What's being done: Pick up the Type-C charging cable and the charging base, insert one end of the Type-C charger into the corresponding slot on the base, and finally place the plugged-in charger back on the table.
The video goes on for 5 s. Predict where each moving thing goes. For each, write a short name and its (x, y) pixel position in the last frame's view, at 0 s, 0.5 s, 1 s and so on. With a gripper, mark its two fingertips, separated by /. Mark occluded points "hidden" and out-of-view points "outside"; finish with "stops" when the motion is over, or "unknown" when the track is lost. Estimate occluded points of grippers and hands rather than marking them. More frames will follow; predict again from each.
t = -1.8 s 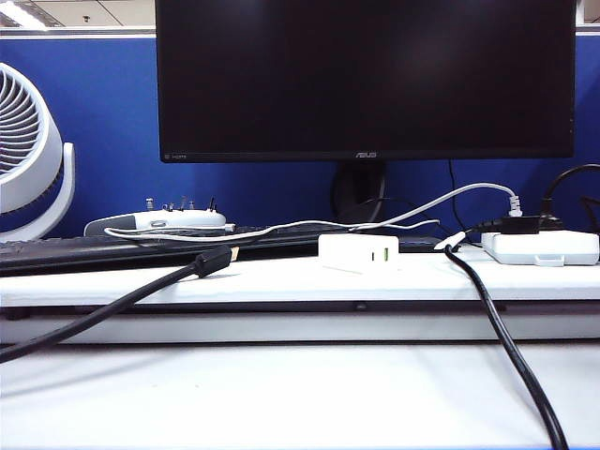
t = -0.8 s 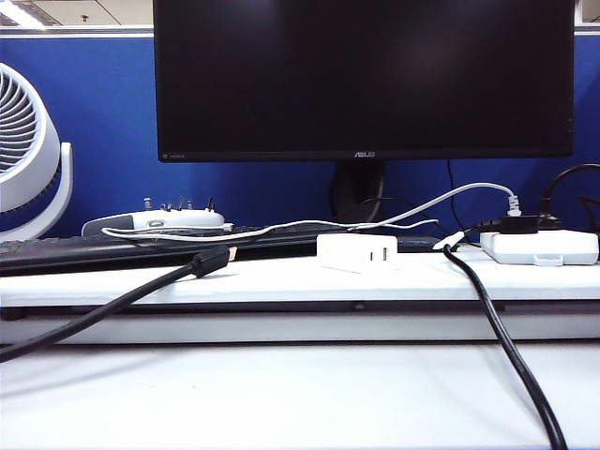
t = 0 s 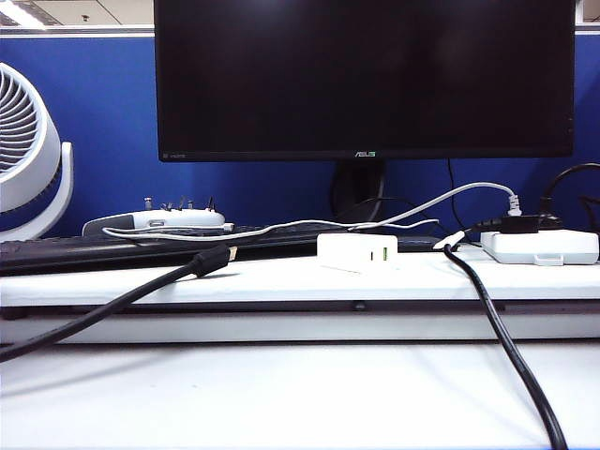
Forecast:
robot's left gripper: outside (148, 36)/(150, 37) (215, 142)/(216, 142) (221, 174)/(238, 204) (236, 189)/(242, 215) (230, 211)/(237, 237) (226, 199)/(235, 217) (239, 171)/(238, 194) (241, 181)/(240, 187) (242, 194)/(241, 196) (244, 196)/(243, 197)

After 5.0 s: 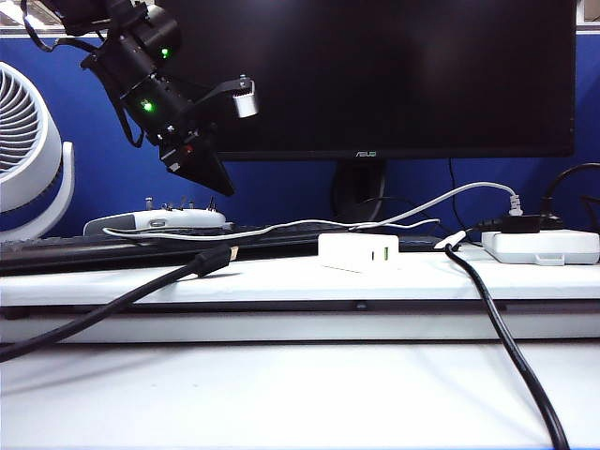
white Type-C cable: (251, 233) (251, 233) (251, 233) (251, 233) (251, 233) (251, 233) (251, 233) (251, 233) (258, 241) (250, 216) (294, 203)
robot's left gripper: (244, 195)/(243, 197) (244, 195)/(243, 197) (239, 198)/(239, 200) (241, 196)/(231, 226) (243, 219)/(236, 240) (227, 203)/(222, 224) (231, 211)/(220, 233) (234, 221)/(228, 235) (235, 227)/(233, 231) (257, 161)/(257, 163) (296, 46)/(296, 40)

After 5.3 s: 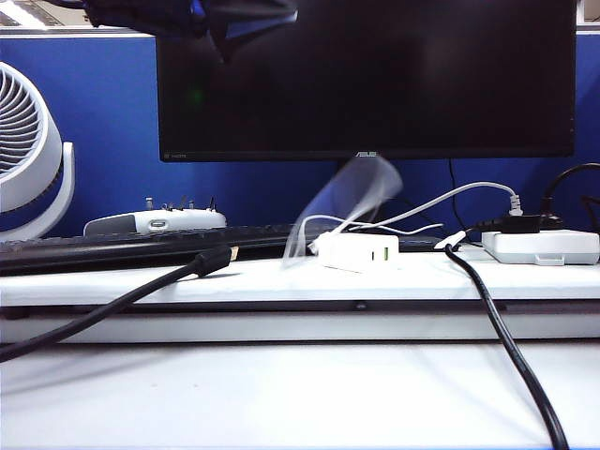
white Type-C cable: (352, 206) (372, 253) stops
robot's left gripper: (308, 20)/(307, 12) (320, 77)/(322, 68) (351, 84)/(354, 75) (330, 83)/(335, 75) (327, 71)/(332, 63) stops
robot's right gripper: outside outside (446, 112)/(446, 112) (420, 204)/(431, 202) (409, 229)/(420, 223) (403, 261)/(412, 255) (403, 264)/(413, 258) (399, 260)/(409, 253) (396, 265)/(406, 259) (401, 265)/(410, 259) (404, 265)/(410, 261)

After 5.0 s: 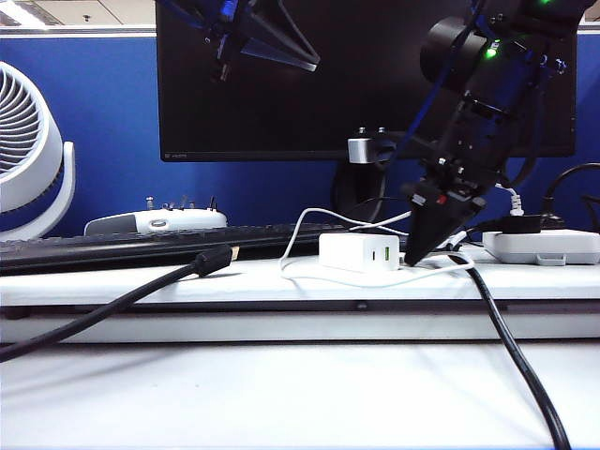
white Type-C cable: (372, 256) (391, 230) (414, 169) (423, 146) (402, 144) (371, 144) (376, 149) (371, 154) (364, 155) stops
robot's left gripper: (327, 72)/(331, 64) (326, 72)/(331, 64) (326, 75)/(331, 67) (333, 136)/(334, 129) (347, 170)/(335, 173) (358, 199)/(346, 208) (375, 223)/(365, 236) (372, 238)/(357, 259) (383, 256)/(368, 279) (387, 259)/(374, 284) (383, 257)/(373, 282)
robot's right gripper: (403, 265)/(411, 261) (412, 210)/(413, 209) outside outside outside outside outside stops

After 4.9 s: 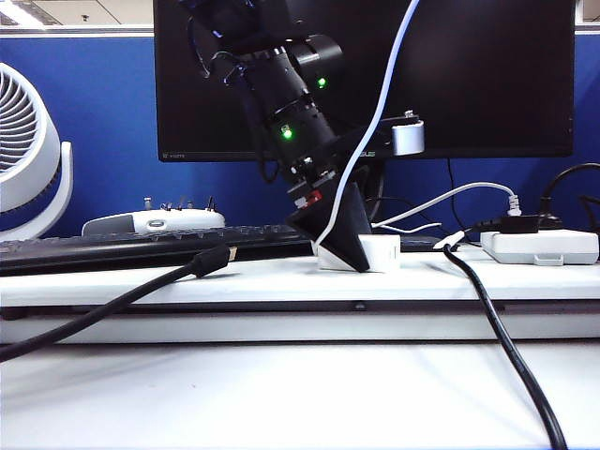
white Type-C cable: (363, 155) (364, 150) (366, 142) (378, 134) (448, 163) (476, 171) (466, 163) (419, 144) (387, 137) (409, 140) (458, 172)
white charging base: (359, 253) (361, 239) (365, 209) (375, 112) hidden (342, 2) (346, 2) hidden hidden hidden hidden
robot's left gripper: (383, 257)/(373, 282) (387, 257)/(382, 273) (387, 211)/(391, 219) (393, 106)/(403, 109) outside outside outside outside outside outside outside

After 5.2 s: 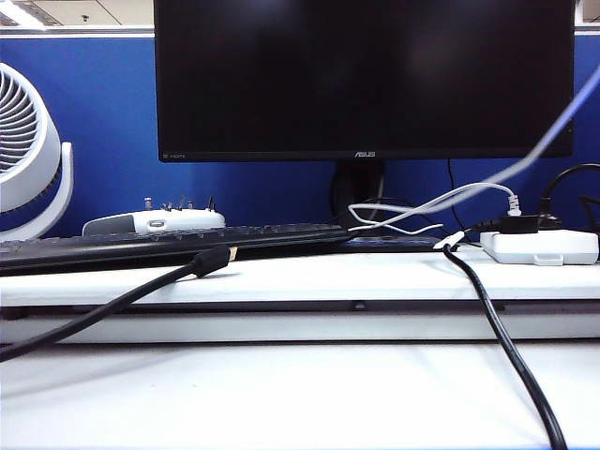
white Type-C cable: (475, 184) (506, 181) (497, 176) (496, 174) (483, 164) (417, 143) (402, 143) stops
white charging base: hidden hidden hidden hidden hidden hidden (320, 8) (313, 120) (307, 208) (303, 215) (305, 245)
robot's left gripper: outside outside outside outside outside outside outside (329, 200)/(361, 179) (312, 224)/(346, 211) (302, 228)/(340, 216) (303, 260)/(342, 251)

